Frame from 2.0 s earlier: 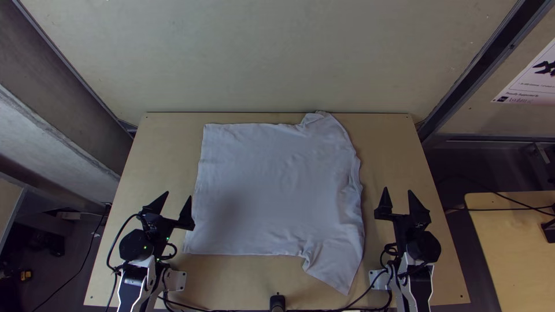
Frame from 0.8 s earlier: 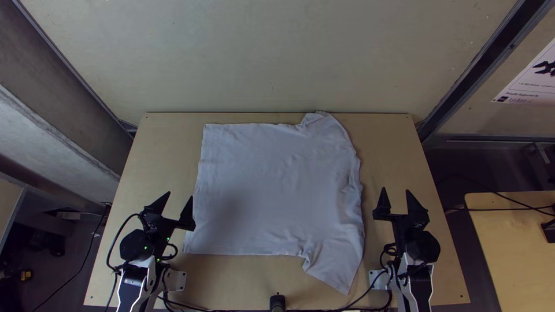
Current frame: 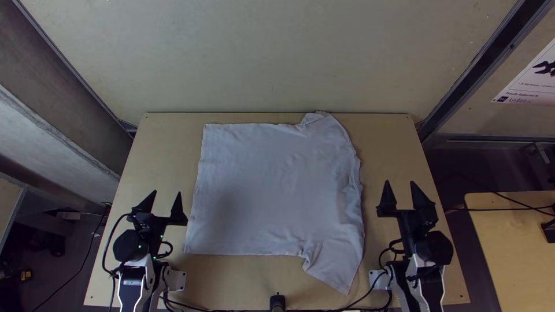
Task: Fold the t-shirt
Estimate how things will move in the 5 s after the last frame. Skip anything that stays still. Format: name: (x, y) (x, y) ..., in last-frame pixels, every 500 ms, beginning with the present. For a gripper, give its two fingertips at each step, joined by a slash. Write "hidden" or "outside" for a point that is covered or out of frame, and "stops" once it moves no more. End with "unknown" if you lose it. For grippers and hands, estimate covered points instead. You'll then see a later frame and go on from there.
robot's left gripper: (156, 191)/(183, 193) (145, 159)/(174, 162) (150, 124)/(179, 127) (164, 110)/(190, 110) (185, 110)/(207, 109) (194, 118)/(214, 117) (194, 125)/(214, 124) stops
robot's right gripper: (384, 180)/(411, 180) (392, 149)/(421, 151) (389, 108)/(418, 111) (368, 87)/(394, 90) (351, 91)/(373, 94) (343, 97)/(363, 101) (340, 100)/(359, 105) (337, 108)/(356, 112) (331, 118)/(350, 121) (324, 119)/(342, 121) (326, 119)/(345, 122)

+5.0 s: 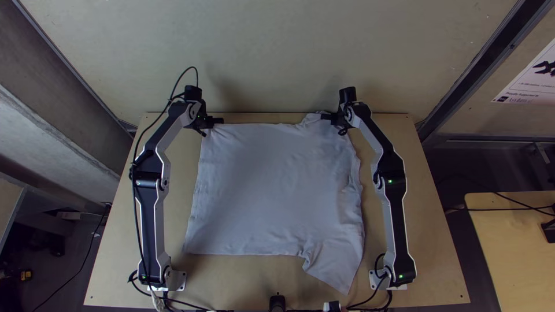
white t-shirt: (281, 192) (281, 191) (280, 190) (280, 194) (280, 202) (280, 206) stops
robot's left gripper: (197, 125)/(217, 124) (191, 122)/(211, 119) (188, 123)/(208, 119) (182, 130)/(203, 127) (179, 145)/(201, 143) (180, 161)/(202, 159) (184, 168)/(205, 167) (180, 168)/(202, 168) (171, 175)/(195, 177) (170, 220)/(193, 226) (169, 237)/(191, 248)
robot's right gripper: (326, 119)/(345, 122) (331, 113)/(351, 116) (335, 112)/(356, 114) (337, 125)/(359, 127) (341, 144)/(364, 145) (345, 164)/(368, 164) (345, 179)/(367, 178) (354, 174)/(378, 176) (369, 180)/(396, 184) (374, 204)/(403, 209) (373, 206)/(403, 211)

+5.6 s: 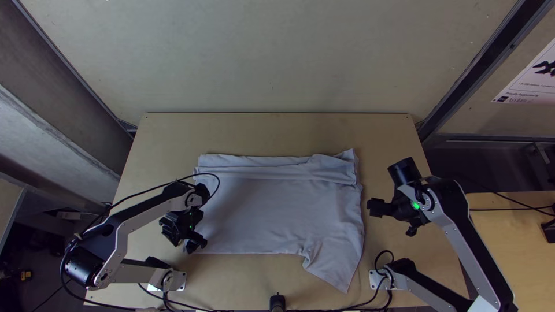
white t-shirt: (280, 208) (281, 207) (281, 207) (282, 206) (283, 206) (282, 197) (280, 189) (279, 181) (278, 177) stops
robot's left gripper: (171, 243)/(192, 255) (176, 242)/(197, 254) (180, 233)/(201, 244) (179, 226)/(201, 235) (179, 225)/(201, 233) (177, 218)/(200, 225) (174, 197)/(198, 202) (180, 175)/(202, 179) (184, 167)/(205, 170) (182, 162)/(204, 164) (175, 157)/(194, 151)
robot's right gripper: (372, 212)/(401, 217) (360, 238)/(388, 241) (348, 251)/(375, 253) (345, 260)/(370, 260) (338, 263)/(363, 260) (341, 240)/(366, 240) (347, 209)/(372, 211) (346, 180)/(370, 183) (340, 170)/(362, 173) (346, 166)/(368, 167) (372, 146)/(397, 150)

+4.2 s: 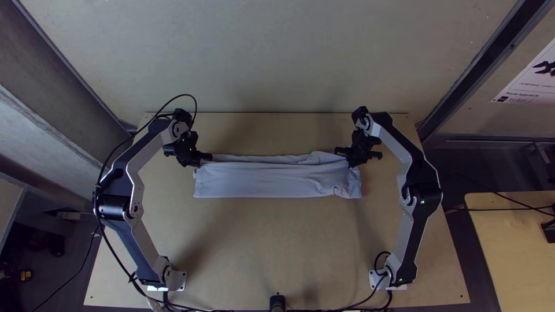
white t-shirt: (277, 176) (277, 176) (277, 176) (279, 176) (280, 176) (284, 175) (275, 175) (226, 174) (193, 173) (197, 172) (212, 173)
robot's left gripper: (184, 165)/(206, 167) (182, 158)/(203, 157) (180, 166)/(194, 158) (183, 179)/(196, 171) (204, 176)/(217, 169) (224, 175)/(241, 172) (215, 174)/(234, 171) (154, 173)/(175, 171) (110, 163)/(137, 167) (141, 144)/(166, 156) (188, 151)/(210, 163)
robot's right gripper: (340, 166)/(361, 168) (353, 164)/(376, 164) (382, 137)/(409, 142) (389, 127)/(417, 134) (389, 130)/(417, 138) (385, 139)/(412, 148) (379, 146)/(405, 154) (375, 144)/(400, 153) (375, 143)/(400, 152) (378, 147)/(403, 156) (383, 152)/(408, 162)

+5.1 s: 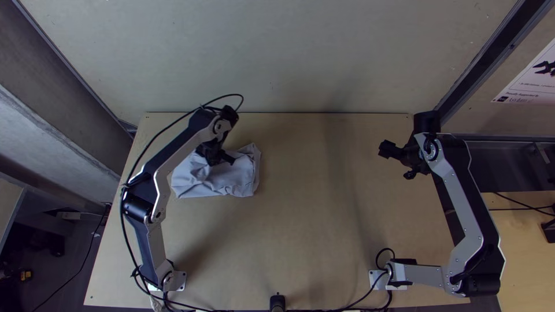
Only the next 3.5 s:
robot's left gripper: (195, 153)/(217, 165) (238, 164)/(260, 171) (249, 162)/(271, 165) (209, 127)/(234, 129) (128, 113)/(160, 114) (87, 151)/(125, 147) (108, 183)/(143, 179) (135, 190)/(164, 187)
robot's right gripper: (383, 153)/(408, 163) (382, 157)/(407, 167) (380, 162)/(405, 171) (395, 128)/(424, 134) (443, 107)/(481, 115) (471, 169)/(514, 174) (454, 187)/(490, 193) (401, 178)/(428, 182)

